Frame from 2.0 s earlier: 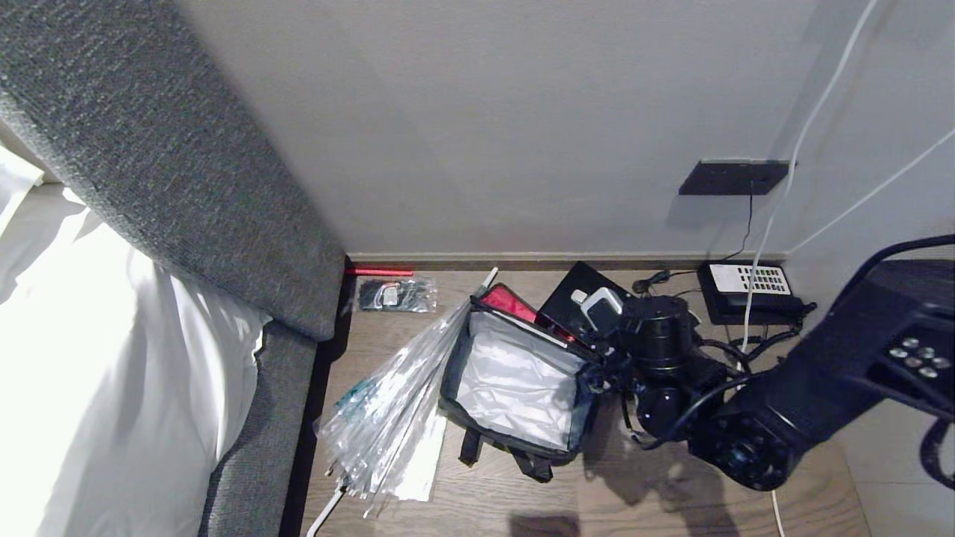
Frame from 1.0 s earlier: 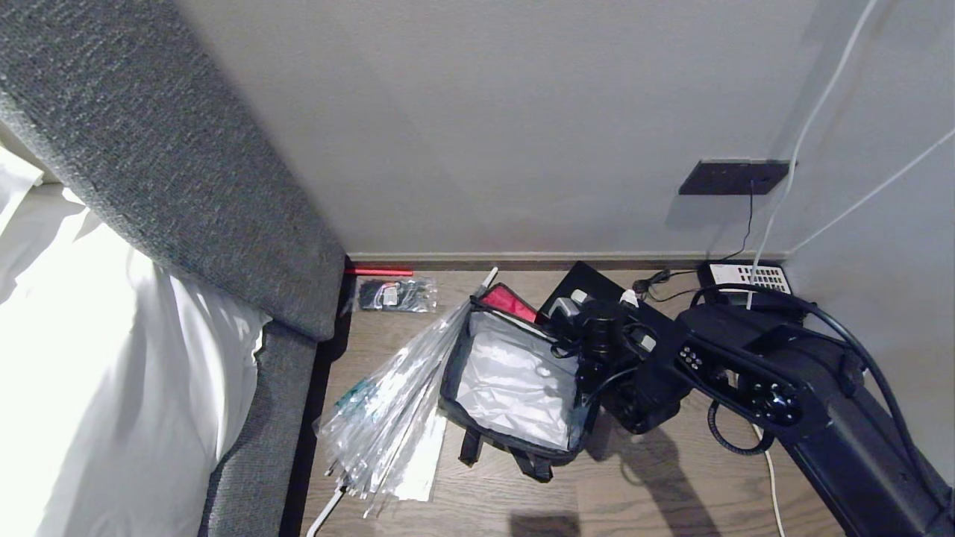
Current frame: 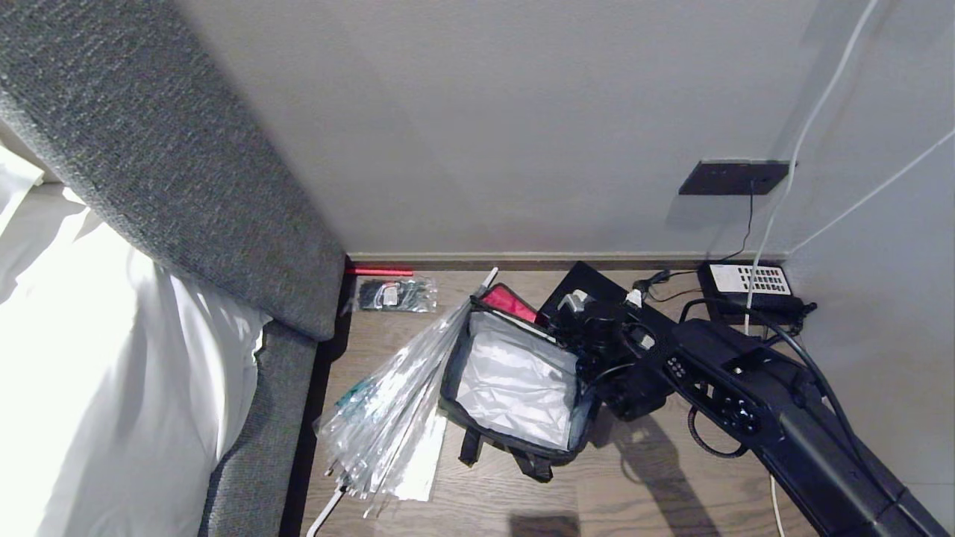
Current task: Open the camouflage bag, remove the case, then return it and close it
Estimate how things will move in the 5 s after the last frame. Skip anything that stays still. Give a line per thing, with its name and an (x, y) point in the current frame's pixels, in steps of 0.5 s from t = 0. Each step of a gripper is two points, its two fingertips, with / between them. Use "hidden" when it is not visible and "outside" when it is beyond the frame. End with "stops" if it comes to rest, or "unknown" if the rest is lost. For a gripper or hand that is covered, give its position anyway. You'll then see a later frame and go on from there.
black case with handle: (603, 328) (608, 324) (612, 321) (615, 321) (619, 321) (622, 319) (636, 295) (652, 273) (627, 279) (600, 301) (577, 320)
black robot gripper: (604, 309)/(586, 337) (610, 306)/(598, 327) (615, 305)/(608, 318) (618, 306)/(612, 319) (622, 308)/(615, 320) (625, 306)/(619, 318) (642, 279)/(636, 291) (658, 255)/(652, 267) (632, 261)/(626, 273) (605, 284)/(599, 296) (581, 304)/(575, 316)

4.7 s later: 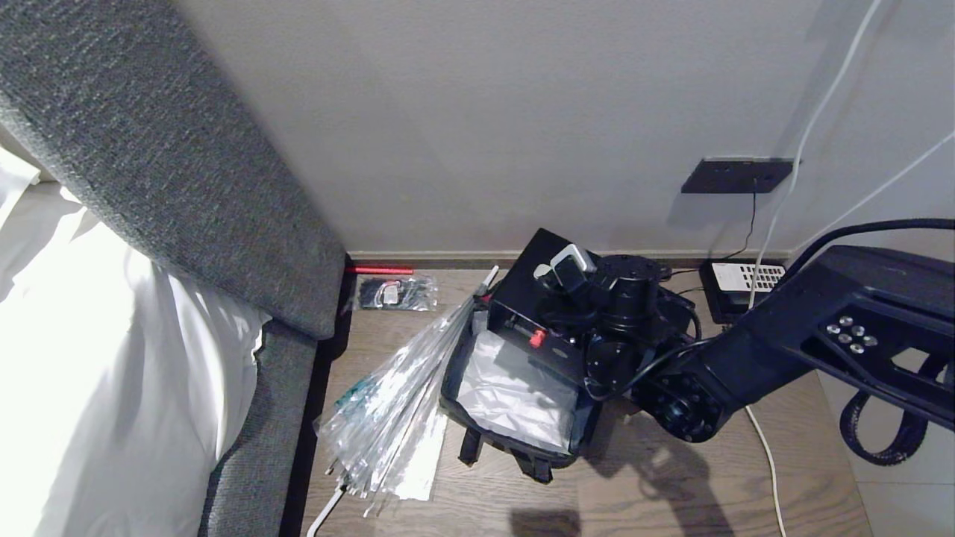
black case with handle: (588, 312) (567, 327) (546, 343) (544, 351) (541, 359) (538, 367) (528, 371) (518, 375) stops
black robot gripper: (592, 295)/(586, 307) (571, 312)/(565, 324) (549, 328)/(543, 340) (547, 336)/(541, 348) (544, 344)/(538, 356) (541, 352)/(535, 364) (530, 356)/(523, 368) (519, 360)/(512, 372) stops

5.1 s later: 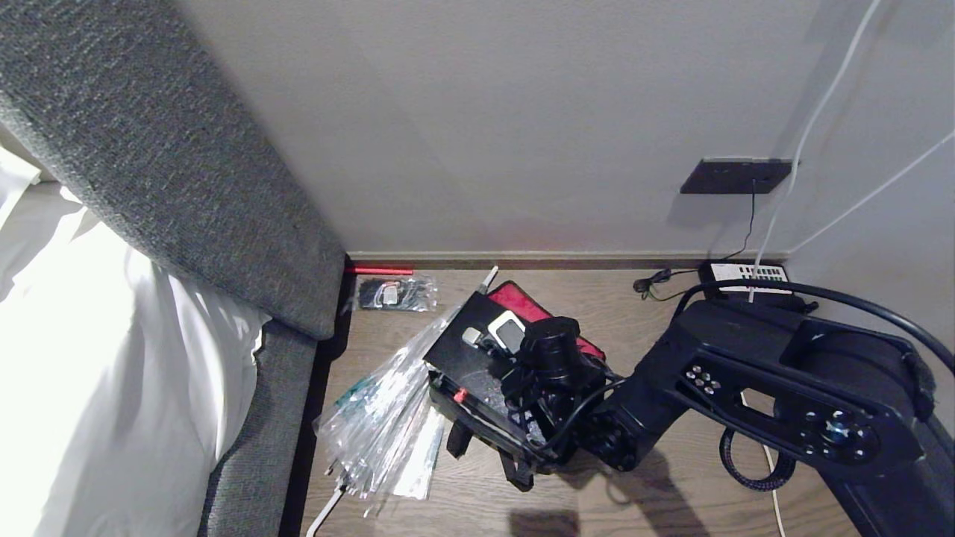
black robot gripper: (518, 365)/(510, 377) (519, 371)/(512, 383) (519, 373)/(511, 385) (518, 376)/(510, 388) (520, 375)/(510, 390) (524, 374)/(508, 395) (546, 372)/(529, 394) (596, 368)/(583, 384) (645, 365)/(638, 374) (679, 365)/(672, 371) (682, 369)/(675, 376)

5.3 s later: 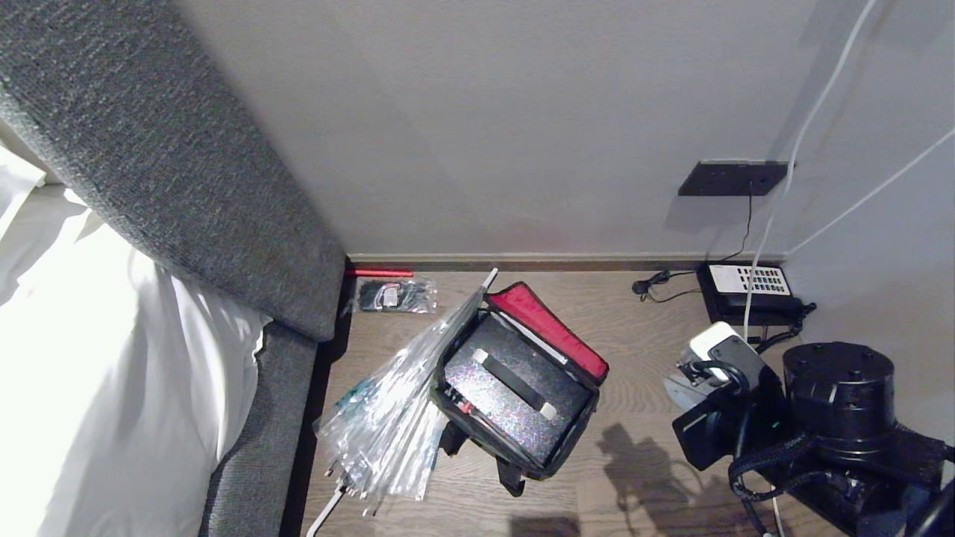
black robot gripper: (670, 374)/(662, 382) (668, 378)/(661, 385) (669, 378)/(661, 385) (680, 369)/(675, 376) (673, 386)/(682, 400) (638, 360)/(658, 377) (603, 334)/(634, 355) (595, 349)/(628, 375) (594, 370)/(629, 400) (588, 368)/(620, 398) (584, 360)/(612, 388)

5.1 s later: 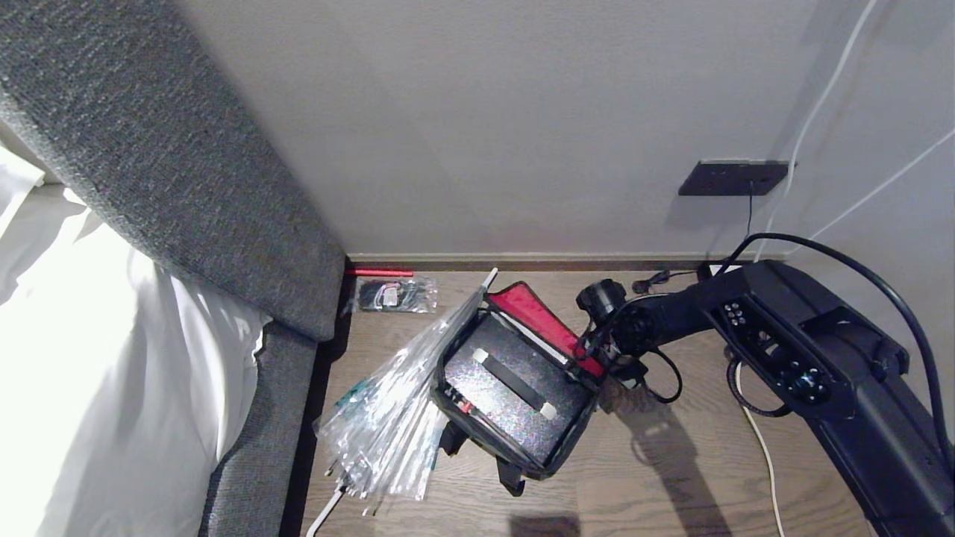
black case with handle: (513, 394) (513, 394) (513, 394) (513, 394) (513, 392) (515, 383) (517, 367) (519, 355) stops
camouflage bag with red lining: (516, 385) (516, 385) (516, 385) (516, 385) (516, 383) (518, 371) (520, 354) (522, 339) stops
black robot gripper: (583, 358)/(610, 385) (583, 309)/(611, 346) (584, 267)/(613, 313) (588, 265)/(618, 311) (589, 268)/(619, 316) (589, 268)/(619, 316) (592, 272)/(619, 320) (592, 275)/(620, 323) (596, 292)/(629, 337) (598, 308)/(637, 352) (598, 318)/(641, 364)

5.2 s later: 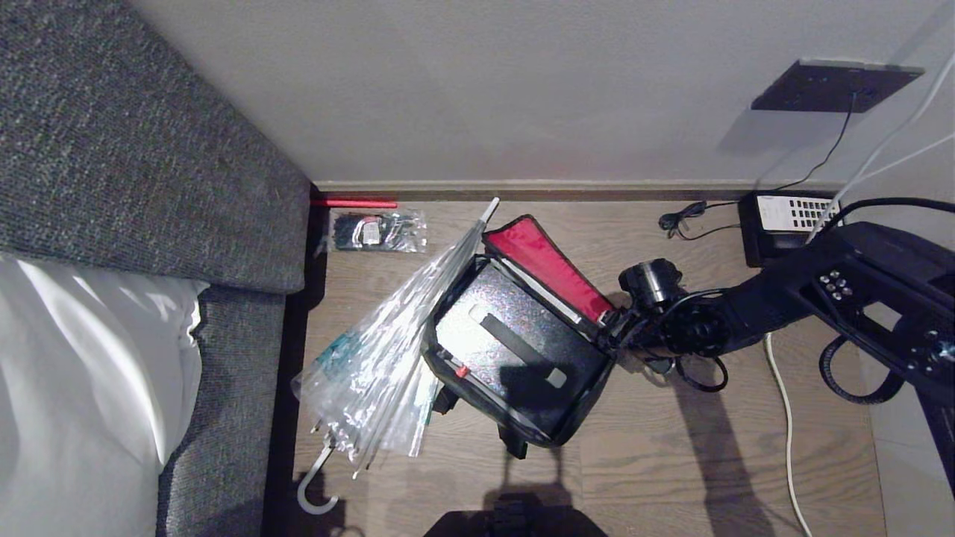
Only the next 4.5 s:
black robot gripper: (598, 322)/(643, 368) (586, 301)/(625, 343) (595, 309)/(641, 347) (610, 310)/(656, 353) (620, 310)/(666, 358) (604, 310)/(645, 357) (590, 312)/(630, 357) (580, 304)/(619, 349) (573, 291)/(611, 336) (582, 294)/(619, 340)

